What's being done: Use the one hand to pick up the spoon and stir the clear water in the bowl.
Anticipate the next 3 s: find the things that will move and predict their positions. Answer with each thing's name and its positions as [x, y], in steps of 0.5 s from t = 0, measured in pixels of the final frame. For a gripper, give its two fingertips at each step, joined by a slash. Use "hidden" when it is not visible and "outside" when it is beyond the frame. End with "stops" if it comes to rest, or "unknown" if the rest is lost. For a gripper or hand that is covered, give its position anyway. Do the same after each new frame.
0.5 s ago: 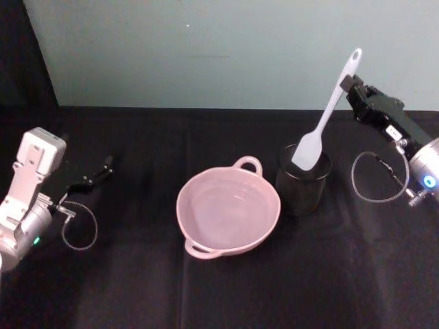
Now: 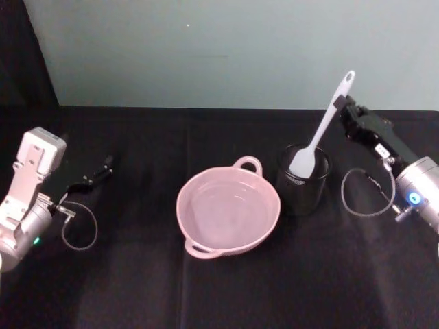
white silicone spatula spoon: [322, 127] [316, 140] [311, 152] [310, 157] stops
robot's right gripper: [337, 102]/[341, 102] [328, 117]/[332, 117] [323, 126]/[327, 126] [321, 126]/[328, 126] [314, 125]/[333, 125] [307, 132]/[340, 124] [344, 137]/[384, 120]

